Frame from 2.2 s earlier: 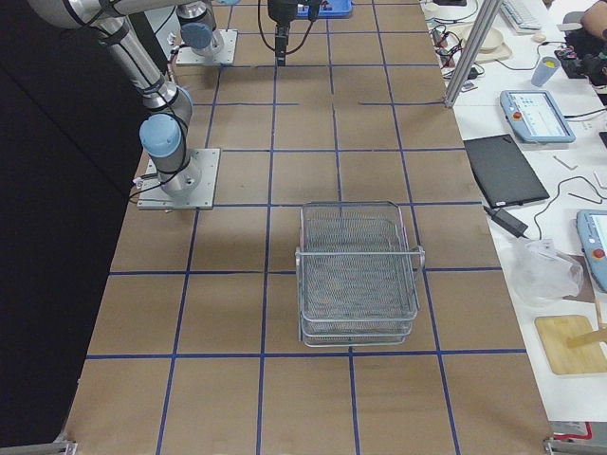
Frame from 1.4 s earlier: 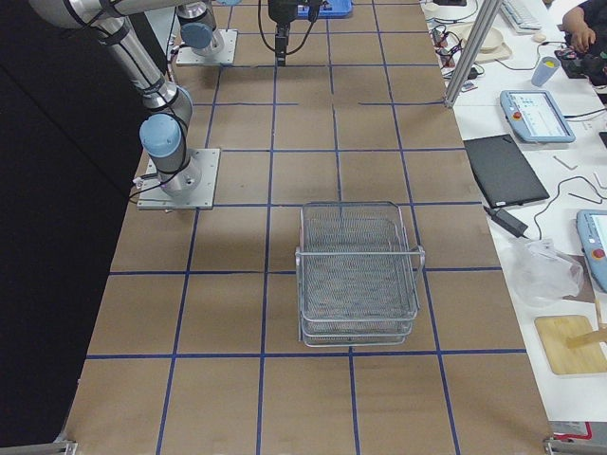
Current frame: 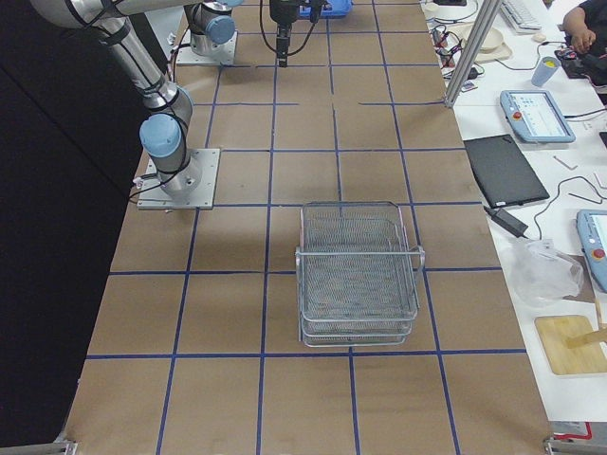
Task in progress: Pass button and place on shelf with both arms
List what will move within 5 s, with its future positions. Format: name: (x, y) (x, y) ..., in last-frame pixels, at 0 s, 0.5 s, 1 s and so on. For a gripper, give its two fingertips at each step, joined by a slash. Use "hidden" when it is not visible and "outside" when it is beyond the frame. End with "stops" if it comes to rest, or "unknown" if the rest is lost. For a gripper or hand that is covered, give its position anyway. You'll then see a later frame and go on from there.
robot's left gripper: outside outside outside/(321, 1) (333, 0)/(320, 4) (333, 2)/(320, 5) (332, 2)/(319, 5) (330, 3)/(320, 6) (328, 3)/(322, 4) outside outside outside
robot's right gripper: (287, 48)/(283, 67) (290, 52)/(285, 71) (291, 54)/(286, 73) (292, 54)/(284, 73) (294, 54)/(285, 73) (297, 52)/(285, 72) (301, 36)/(281, 56) (310, 27)/(286, 42) (326, 25)/(299, 37) (331, 27)/(304, 36) (342, 29)/(314, 34)

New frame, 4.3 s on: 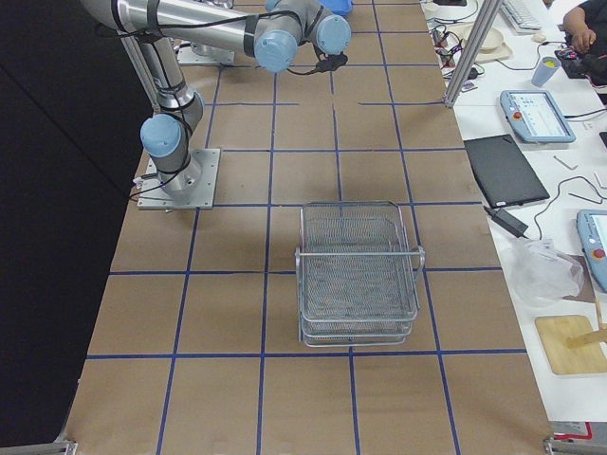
robot's left gripper: outside outside (322, 5)/(312, 4) (315, 14)/(304, 13) (322, 18)/(311, 17) stops
robot's right gripper: (330, 26)/(303, 36) (338, 27)/(310, 33) (345, 32)/(317, 32) (346, 33)/(318, 35) (333, 31)/(306, 33) (326, 26)/(299, 27) (326, 20)/(299, 21) (324, 23)/(297, 24) (328, 21)/(301, 22) stops

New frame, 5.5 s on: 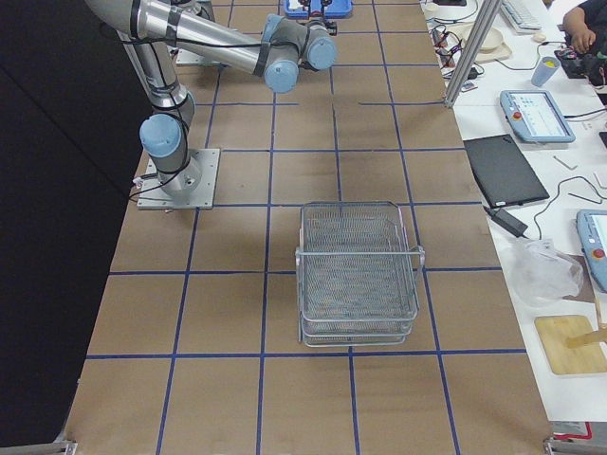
red and blue push button: (317, 12) (317, 12) (317, 12) (317, 12) hidden hidden hidden hidden (322, 101) (330, 136) (339, 172)
robot's left gripper: (323, 20)/(312, 20) (324, 20)/(312, 20) (324, 20)/(312, 20) (323, 20)/(313, 20) (324, 20)/(312, 20) (331, 17)/(306, 17) (335, 9)/(311, 9) outside outside outside outside
robot's right gripper: (325, 25)/(300, 25) (324, 23)/(300, 24) (318, 22)/(306, 22) (319, 21)/(307, 22) (320, 21)/(308, 22) (320, 21)/(308, 22) (326, 24)/(315, 25) (333, 37)/(323, 44) (324, 82)/(322, 91) (323, 130)/(325, 139) (336, 173)/(339, 183)

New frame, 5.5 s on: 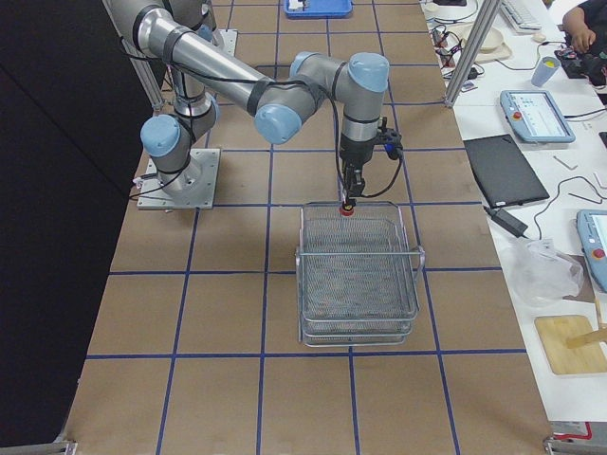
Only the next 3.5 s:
red and blue push button: (347, 206) (346, 211) (345, 216) stops
robot's right gripper: (346, 196)/(349, 206) (349, 206)/(351, 217) (347, 212)/(349, 223) (346, 211)/(348, 226) (339, 191)/(343, 214) (335, 132)/(334, 156) (325, 78)/(322, 97) (306, 55)/(304, 73)

